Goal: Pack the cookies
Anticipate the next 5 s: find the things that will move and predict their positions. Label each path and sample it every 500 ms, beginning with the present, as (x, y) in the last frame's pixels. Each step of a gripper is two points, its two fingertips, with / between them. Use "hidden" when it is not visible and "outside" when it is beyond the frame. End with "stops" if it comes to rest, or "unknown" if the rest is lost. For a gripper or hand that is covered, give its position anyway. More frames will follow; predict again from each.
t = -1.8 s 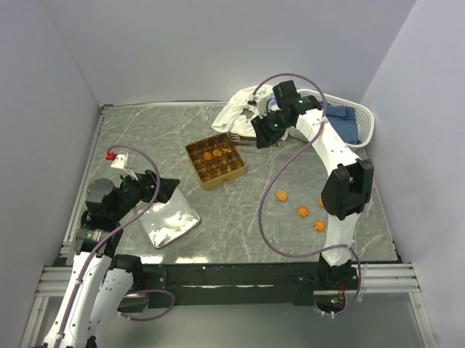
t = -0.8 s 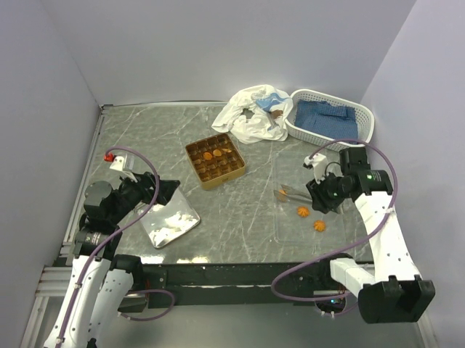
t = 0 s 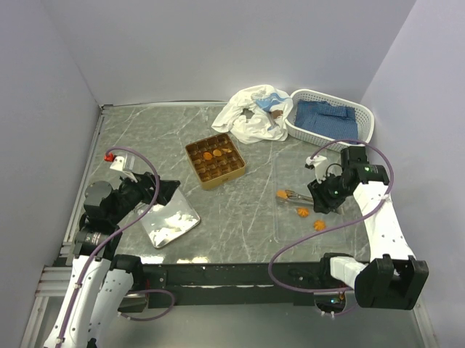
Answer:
metal tongs: (310, 202) (308, 198) (306, 197) (306, 194) (304, 186) (275, 168) (232, 154) (227, 160) (225, 159) (226, 160) (261, 168)
orange oval cookie: (282, 195) (280, 194) (280, 194) (281, 190) (278, 181) (248, 165) (207, 156) (203, 166) stops
robot's right gripper: (315, 210)/(322, 204) (314, 206)/(321, 200) (313, 205)/(320, 199) (312, 204)/(318, 199) (315, 196)/(320, 191) (283, 173)/(288, 167) (241, 157)/(244, 151) (234, 164)/(238, 158) (232, 163)/(236, 156) (231, 163)/(236, 155) (264, 171)/(270, 163)

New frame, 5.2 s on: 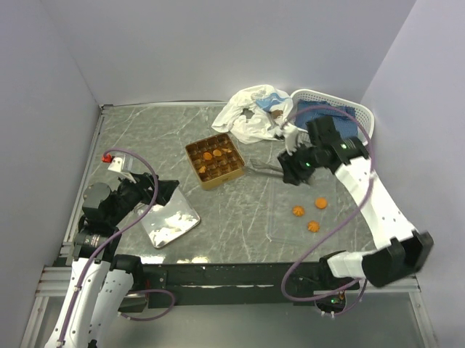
metal tongs: (279, 173) (313, 201) (324, 214) (323, 216) (324, 216) (325, 207) (323, 202) (308, 186) (286, 164) (252, 150) (243, 158)
orange swirl cookie: (298, 211) (298, 211) (298, 211) (299, 210) (299, 210) (296, 206) (293, 201) (275, 185) (251, 166) (220, 158) (214, 170)
robot's right gripper: (284, 181)/(290, 174) (321, 213)/(330, 207) (329, 224)/(337, 218) (329, 225)/(337, 220) (330, 225)/(337, 220) (331, 217)/(337, 212) (330, 211)/(334, 207) (325, 198)/(330, 195) (296, 173)/(300, 169) (259, 154)/(262, 150) (250, 161)/(252, 158)

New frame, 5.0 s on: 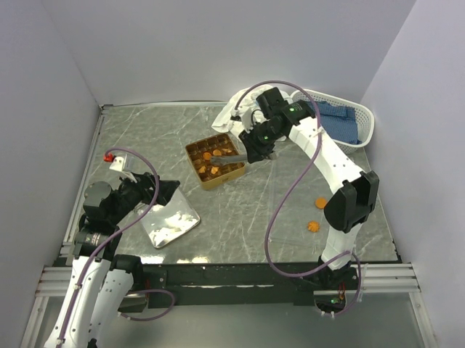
metal tongs: (243, 158) (243, 159) (242, 161) (248, 162) (282, 175) (328, 197) (345, 208) (347, 211) (344, 213) (344, 211) (341, 208)
robot's right gripper: (250, 161)/(253, 157) (249, 163)/(252, 159) (247, 165)/(251, 160) (247, 164)/(251, 158) (290, 176)/(295, 171) (333, 208)/(341, 205) (352, 218)/(360, 215) (351, 219)/(360, 216) (348, 222)/(357, 219) (346, 219)/(356, 215) (346, 218)/(353, 215)

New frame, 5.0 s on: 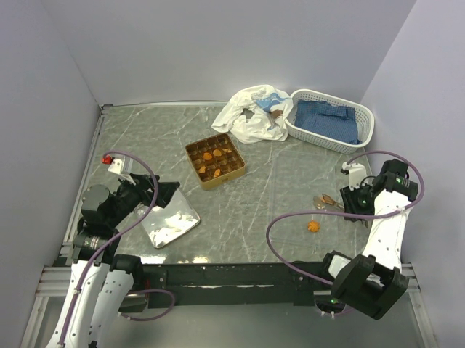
metal tongs: (341, 209) (326, 197) (306, 184) (267, 164) (252, 159) (250, 160) (250, 161) (256, 162) (300, 183) (326, 215) (329, 223)
orange round cookie: (320, 202) (303, 190) (282, 178) (240, 163) (227, 161) (226, 164) (224, 169) stops
robot's right gripper: (346, 218)/(353, 215) (340, 209)/(347, 206) (314, 190)/(320, 186) (271, 167)/(276, 161) (258, 161)/(263, 156) (256, 163)/(261, 158) (256, 166)/(262, 158) (261, 168)/(267, 161) (306, 192)/(314, 185) (334, 221)/(343, 214) (335, 231)/(344, 224)

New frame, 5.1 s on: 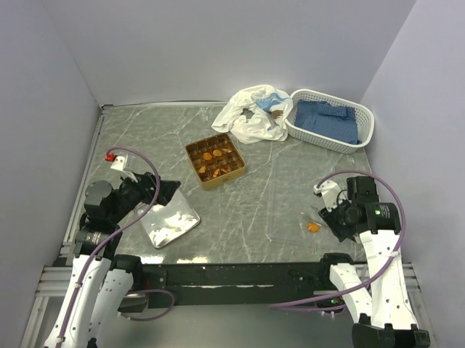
metal tongs: (329, 225) (329, 225) (317, 198) (286, 173) (267, 160) (265, 161) (278, 152) (305, 154) (326, 162) (330, 167) (335, 172)
orange flower-shaped cookie: (313, 226) (313, 226) (313, 226) (313, 226) (313, 226) (313, 226) (313, 226) (313, 226) (310, 224) (303, 217) (295, 209)
clear plastic tray: (304, 198) (304, 198) (304, 198) (304, 198) (304, 198) (304, 198) (304, 198) (304, 198) (302, 196) (296, 189) (291, 182)
robot's left gripper: (159, 176)/(179, 181) (160, 177)/(179, 181) (180, 183)/(196, 190) (223, 205)/(235, 210) (245, 172)/(254, 173) (258, 164)/(264, 167) (250, 180)/(258, 184) (261, 201)/(276, 203) (266, 205)/(275, 207) (270, 203)/(273, 204) (256, 186)/(259, 186)
robot's right gripper: (335, 233)/(343, 226) (333, 233)/(341, 226) (323, 205)/(328, 197) (294, 182)/(299, 177) (274, 172)/(275, 171) (273, 174)/(273, 172) (288, 159)/(291, 157) (313, 165)/(319, 163) (331, 171)/(338, 170) (338, 175)/(346, 174) (339, 181)/(346, 180)

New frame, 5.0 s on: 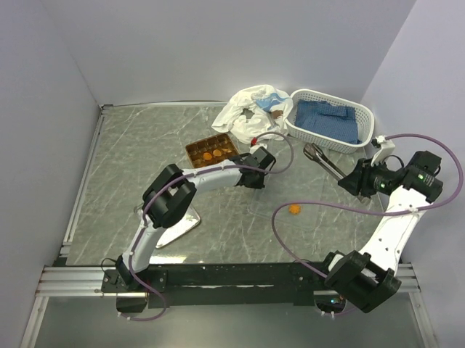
metal tongs: (335, 173) (333, 186) (328, 202) (327, 208) (325, 210) (323, 211) (321, 204) (303, 180) (269, 151) (262, 153) (262, 154)
orange flower-shaped cookie: (294, 209) (292, 208) (292, 208) (292, 208) (292, 208) (292, 208) (292, 199) (275, 176) (240, 150) (236, 155) (238, 157)
robot's left gripper: (255, 185)/(258, 185) (247, 182)/(259, 184) (241, 168)/(263, 170) (194, 170)/(218, 174) (176, 180)/(201, 185) (176, 180)/(201, 186) (175, 180)/(200, 185) (173, 179)/(198, 184) (165, 175)/(191, 179) stops
robot's right gripper: (339, 182)/(346, 180) (342, 199)/(349, 195) (334, 213)/(340, 206) (332, 216)/(338, 208) (328, 219)/(334, 210) (328, 218)/(334, 210) (328, 215)/(333, 208) (316, 188)/(320, 182) (274, 157)/(278, 151) (268, 160)/(272, 155) (269, 162)/(274, 156)

